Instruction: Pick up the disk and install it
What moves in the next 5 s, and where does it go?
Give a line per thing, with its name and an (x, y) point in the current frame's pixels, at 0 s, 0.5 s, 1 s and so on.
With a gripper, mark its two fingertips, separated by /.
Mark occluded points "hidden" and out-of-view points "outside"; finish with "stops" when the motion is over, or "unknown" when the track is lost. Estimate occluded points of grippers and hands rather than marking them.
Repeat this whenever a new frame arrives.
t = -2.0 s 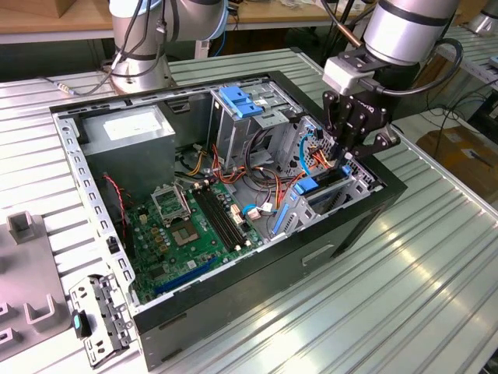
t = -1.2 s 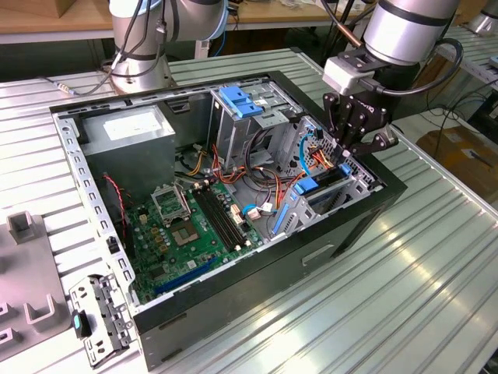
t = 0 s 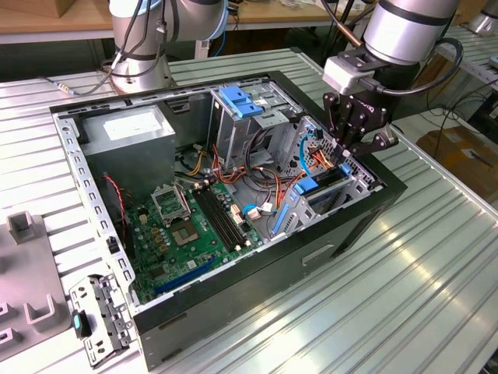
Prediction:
gripper: (338, 159)/(339, 160) (340, 156)/(340, 157) (342, 151)/(342, 151) (334, 154)/(335, 154) (333, 155)/(333, 155) (332, 155)/(333, 155) (332, 155)/(333, 155) (333, 153)/(334, 153) (336, 148)/(337, 148) (338, 147)/(338, 148) (328, 139)/(328, 139)

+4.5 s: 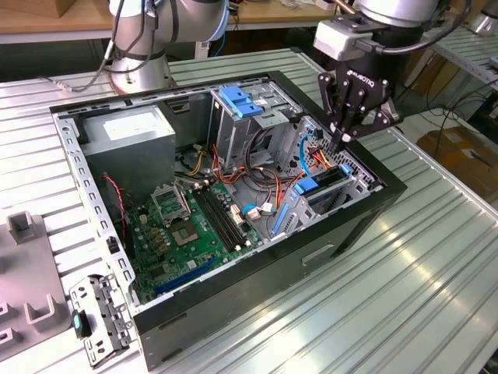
gripper: (338, 147)/(338, 148) (328, 139)/(328, 139) (322, 132)/(322, 132) (321, 128)/(321, 128) (317, 124)/(317, 124) (317, 127)/(320, 128) (316, 126)/(323, 130) (316, 126)/(323, 130) (316, 126)/(326, 131) (315, 127)/(324, 132) (313, 131)/(323, 136)

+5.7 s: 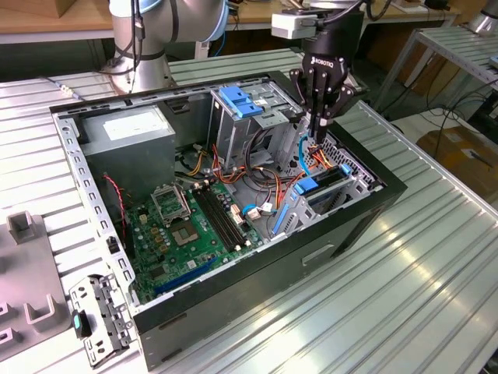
blue SATA data cable connector: (316, 136) (315, 139) (315, 142) (314, 145) (316, 150) (320, 154) (320, 155) (320, 157) (320, 159) stops
gripper: (317, 135)/(320, 137) (319, 138)/(321, 139) (316, 142)/(319, 144) (316, 146)/(319, 147) (314, 146)/(317, 148) (321, 153)/(324, 155) (321, 154)/(324, 156) (322, 156)/(324, 158) (321, 157)/(324, 159) (322, 158)/(324, 161) (323, 161)/(326, 163)

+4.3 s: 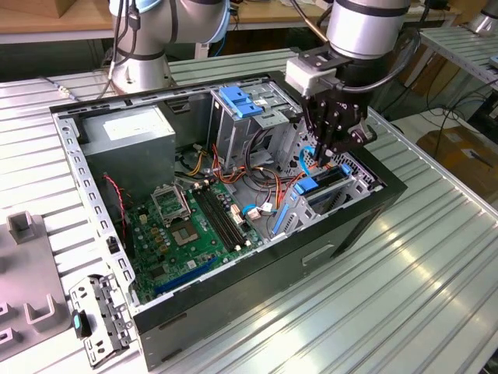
blue SATA data cable connector: (321, 160) (321, 162) (322, 164) (322, 165) (322, 167) (322, 168) (322, 168) stops
gripper: (321, 158)/(324, 160) (322, 159)/(324, 162) (323, 162)/(326, 164) (323, 164)/(325, 167) (324, 165)/(326, 168) (323, 165)/(326, 168) (323, 165)/(326, 168) (323, 165)/(326, 168) (322, 164)/(325, 167) (324, 165)/(326, 168) (325, 167)/(327, 170)

